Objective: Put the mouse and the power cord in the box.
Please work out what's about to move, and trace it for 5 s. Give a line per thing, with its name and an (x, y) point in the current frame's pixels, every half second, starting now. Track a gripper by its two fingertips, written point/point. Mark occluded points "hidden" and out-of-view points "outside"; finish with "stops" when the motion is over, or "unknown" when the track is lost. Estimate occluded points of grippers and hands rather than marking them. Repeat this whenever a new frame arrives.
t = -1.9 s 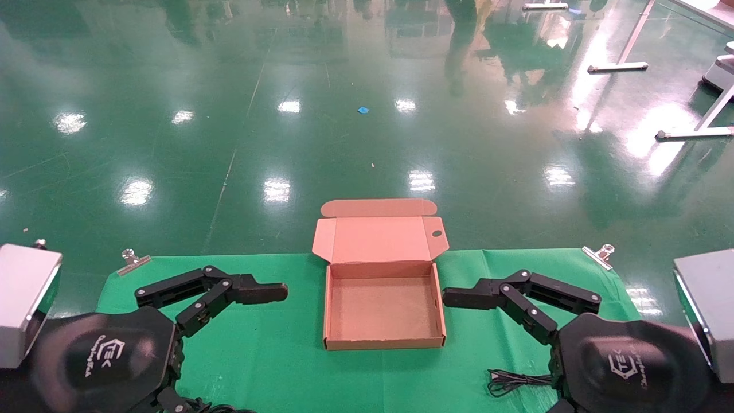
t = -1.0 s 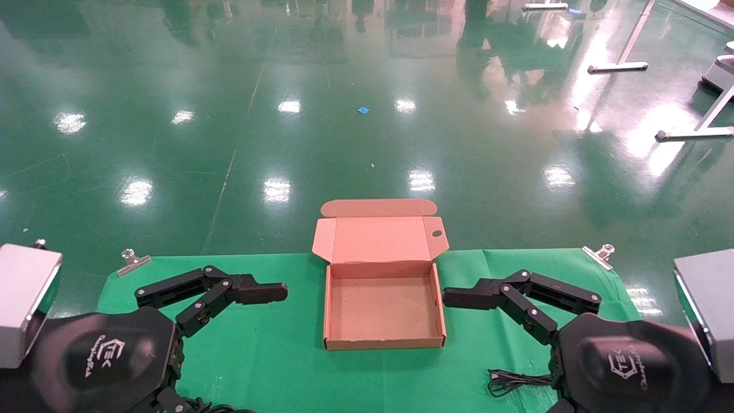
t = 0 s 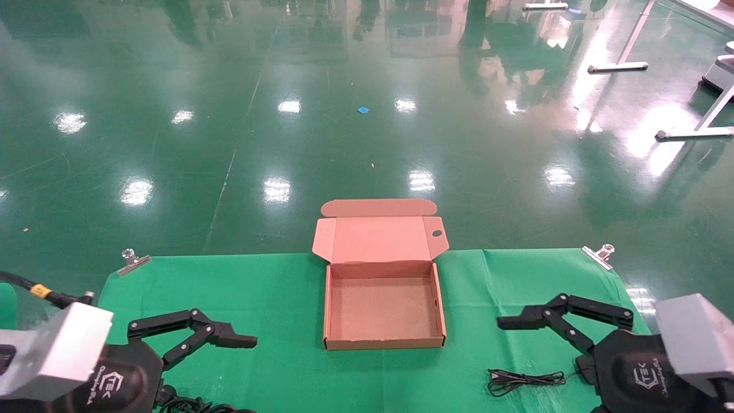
black wired mouse: (592, 372) (592, 372) (592, 372) (592, 372) (592, 372) (592, 372) (592, 372) (592, 372) (592, 372) (581, 359) (529, 296)
black coiled power cord: (204, 411) (204, 411) (204, 411) (204, 411) (204, 411) (204, 411) (204, 411) (204, 411) (208, 409) (220, 387) (249, 293)
robot's left gripper: outside/(250, 356) outside/(235, 374) outside/(228, 381) outside/(214, 366) outside/(202, 378) outside/(200, 389) outside/(202, 389) outside/(202, 391) outside/(202, 400) outside/(201, 404) (207, 363)/(209, 351)
robot's right gripper: outside/(502, 351) outside/(524, 364) outside/(548, 372) (584, 409)/(563, 355) (572, 398)/(551, 350) (567, 405)/(545, 358) (560, 404)/(540, 357) (557, 403)/(539, 361) (552, 394)/(541, 369) (547, 384)/(544, 375) (548, 324)/(547, 322)

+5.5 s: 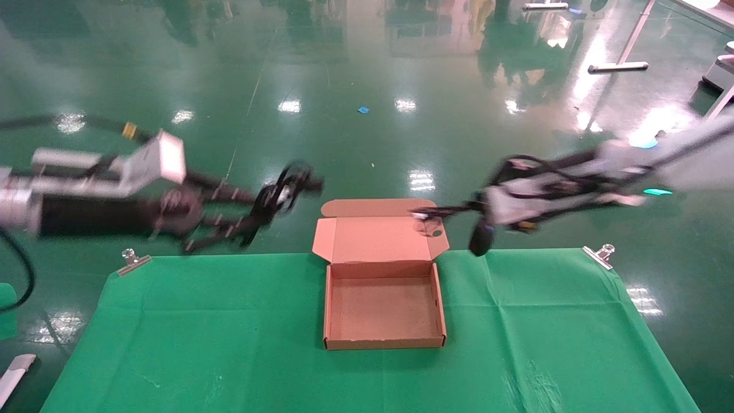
black wired mouse: (477, 233) (417, 278) (384, 296) (381, 289) (379, 293) (386, 294) stops
black coiled power cord: (278, 200) (275, 157) (275, 144) (295, 169) (345, 211) (393, 279) (395, 310) stops
robot's left gripper: (266, 227)/(265, 216) (288, 153)/(285, 141) (257, 164)/(253, 154) (283, 185)/(279, 175) (333, 228)/(332, 218) (376, 288)/(377, 278) (380, 314)/(381, 305) (385, 320)/(384, 303) (388, 326)/(379, 289) (367, 325)/(352, 271) (320, 348)/(310, 274)
robot's right gripper: (469, 233)/(468, 231) (388, 257)/(387, 255) (377, 275)/(377, 273) (398, 297)/(398, 295) (413, 293)/(413, 287) (477, 261)/(476, 241) (502, 267)/(499, 231) (476, 280)/(478, 238) (435, 291)/(447, 245) (420, 300)/(436, 248) (430, 351)/(442, 276)

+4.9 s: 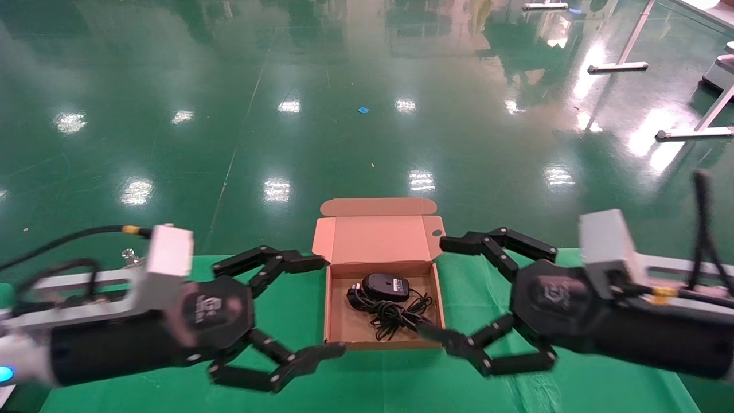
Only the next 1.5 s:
robot's left gripper: (332, 339)/(319, 271) (273, 410)/(275, 306) outside/(271, 312) outside/(273, 308)
robot's right gripper: (426, 334)/(440, 266) outside/(449, 328) outside/(450, 334) outside/(451, 330)

